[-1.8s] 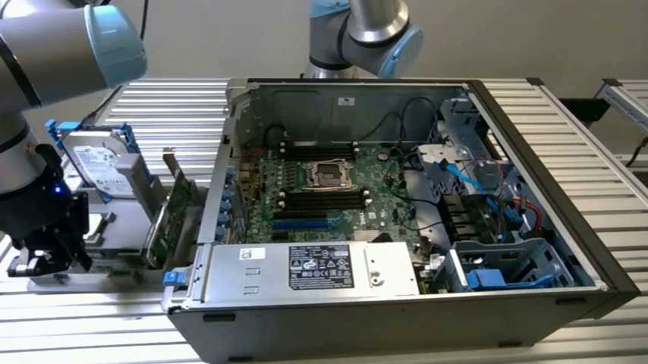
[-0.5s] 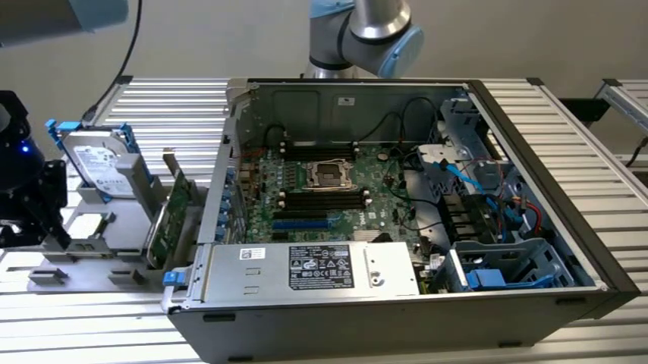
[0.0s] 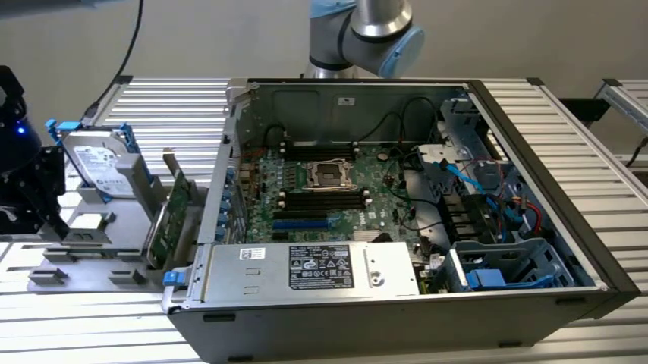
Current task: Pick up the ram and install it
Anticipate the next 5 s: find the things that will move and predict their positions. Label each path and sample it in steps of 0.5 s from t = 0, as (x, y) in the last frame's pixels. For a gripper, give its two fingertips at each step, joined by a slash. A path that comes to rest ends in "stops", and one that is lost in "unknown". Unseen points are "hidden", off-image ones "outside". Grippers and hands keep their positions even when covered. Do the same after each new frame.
green RAM stick: (49, 235) (54, 224) (64, 212) (75, 200) (87, 187) (98, 174) (115, 163) (135, 155) (160, 154) (185, 153) (209, 150)
gripper: (58, 234)/(56, 237) (65, 223)/(63, 226) (75, 212)/(73, 214) (85, 199)/(84, 201) (97, 186)/(96, 188) (111, 172)/(109, 175) (127, 159)/(126, 161) (149, 154)/(147, 157) (173, 153)/(172, 156) (198, 151)/(197, 153) (221, 149)/(221, 151)

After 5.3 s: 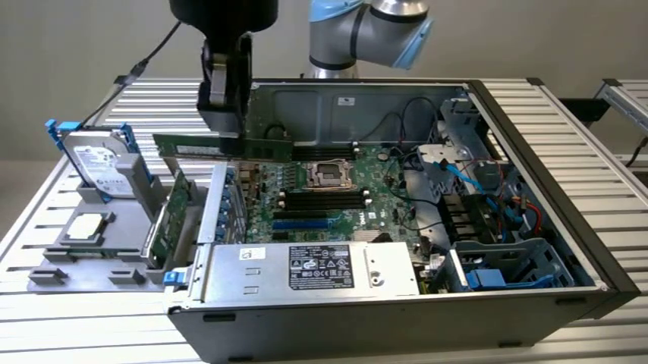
green RAM stick: (224, 148) (246, 145) (266, 144) (280, 141) (292, 138) (302, 135) (311, 132) (319, 130) (327, 127) (333, 123) (337, 119)
gripper: (235, 147)/(235, 150) (258, 145)/(258, 147) (276, 142)/(276, 145) (290, 140)/(290, 142) (301, 137)/(302, 139) (312, 134)/(312, 136) (321, 131)/(321, 133) (328, 128)/(329, 130) (335, 125)/(336, 127) (341, 122)/(341, 124) (343, 118)/(343, 120)

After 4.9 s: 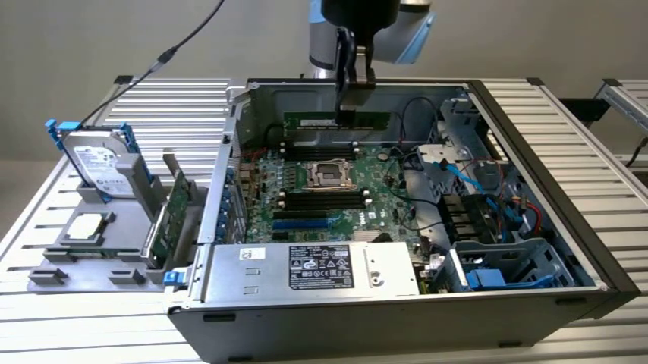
green RAM stick: (337, 120) (336, 116) (336, 112) (335, 109) (335, 109) (335, 109) (335, 109) (335, 111) (331, 118) (328, 124) (326, 130)
gripper: (343, 119)/(343, 121) (342, 114)/(343, 116) (341, 109)/(341, 110) (341, 108)/(341, 109) (341, 108)/(341, 109) (341, 108)/(341, 109) (341, 108)/(341, 109) (341, 110)/(341, 111) (335, 116)/(335, 118) (333, 123)/(333, 125) (332, 129)/(333, 130)

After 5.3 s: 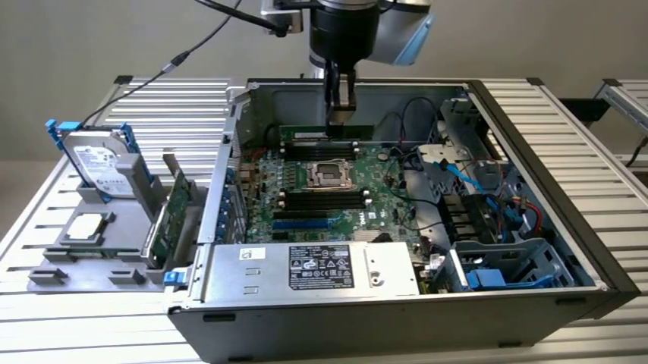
green RAM stick: (326, 133) (326, 139) (326, 144) (326, 149) (326, 155) (327, 162) (328, 167) (329, 171) (329, 176) (330, 181) (328, 184)
gripper: (332, 132)/(333, 134) (332, 137)/(332, 139) (332, 142)/(332, 144) (331, 148)/(332, 149) (331, 153)/(331, 155) (332, 160)/(332, 162) (335, 166)/(335, 168) (336, 170)/(336, 172) (336, 174)/(336, 176) (335, 178)/(335, 180) (333, 182)/(334, 184)

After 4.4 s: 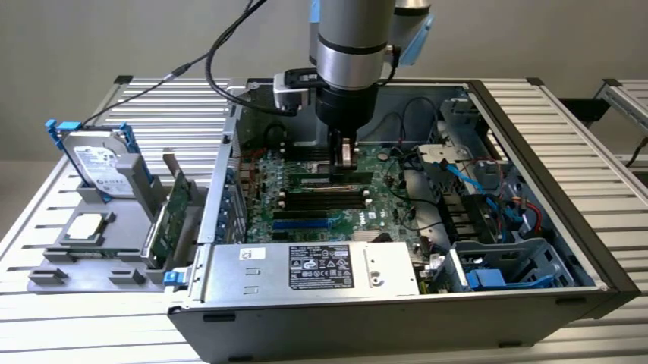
green RAM stick: (330, 180) (329, 184) (327, 187) (325, 190) stops
gripper: (335, 178)/(335, 179) (334, 182)/(334, 183) (332, 186)/(332, 187) (331, 189)/(331, 191) stops

